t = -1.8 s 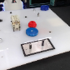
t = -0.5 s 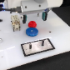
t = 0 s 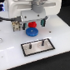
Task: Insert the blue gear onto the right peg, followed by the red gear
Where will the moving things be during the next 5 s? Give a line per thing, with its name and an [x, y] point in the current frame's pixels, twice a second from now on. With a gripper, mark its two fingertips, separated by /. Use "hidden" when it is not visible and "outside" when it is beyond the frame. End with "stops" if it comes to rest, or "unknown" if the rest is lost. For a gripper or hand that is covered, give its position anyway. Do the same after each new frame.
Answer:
blue gear: [32, 32] [32, 32] [32, 32] [33, 32] [34, 31] [37, 29] [39, 29] [42, 31] [43, 35] [42, 39] [44, 38]
gripper: [18, 30]/[38, 28] [18, 33]/[37, 31] [18, 36]/[37, 34] [18, 36]/[37, 34] [22, 35]/[34, 34] [24, 31]/[37, 30] [26, 30]/[41, 29] [28, 31]/[44, 30] [29, 38]/[45, 36] [28, 43]/[43, 41] [28, 43]/[44, 41]

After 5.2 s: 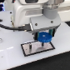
blue gear: [45, 37] [44, 38] [44, 39] [44, 39] [44, 39] [44, 39] [44, 40] [44, 41] [44, 43] [44, 43] [44, 44]
gripper: [31, 41]/[47, 39] [30, 43]/[46, 41] [30, 43]/[45, 41] [30, 43]/[46, 41] [30, 44]/[46, 41] [31, 43]/[46, 41] [30, 44]/[46, 41] [30, 46]/[45, 43] [30, 48]/[45, 46] [30, 48]/[45, 46] [30, 50]/[44, 48]

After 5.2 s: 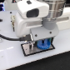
red gear: hidden hidden hidden [32, 24] [32, 24] [32, 24] [33, 24] [33, 24] [35, 23] [38, 23] [40, 23]
gripper: [30, 50]/[45, 47] [28, 46]/[50, 43] [29, 35]/[51, 33] [26, 26]/[45, 24] [22, 25]/[40, 23] [21, 26]/[38, 25] [20, 28]/[37, 26] [24, 28]/[34, 27] [27, 24]/[34, 23] [27, 22]/[36, 21] [29, 22]/[39, 21]

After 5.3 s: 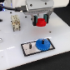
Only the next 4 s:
red gear: [41, 22] [43, 29] [45, 35] [47, 40] [46, 37] [44, 40] [43, 42] stops
gripper: [31, 24]/[41, 23] [35, 31]/[45, 30] [36, 39]/[47, 38] [36, 44]/[47, 43] [35, 41]/[46, 40] [33, 45]/[43, 43] [32, 48]/[43, 46] [29, 46]/[48, 43] [28, 37]/[52, 35]

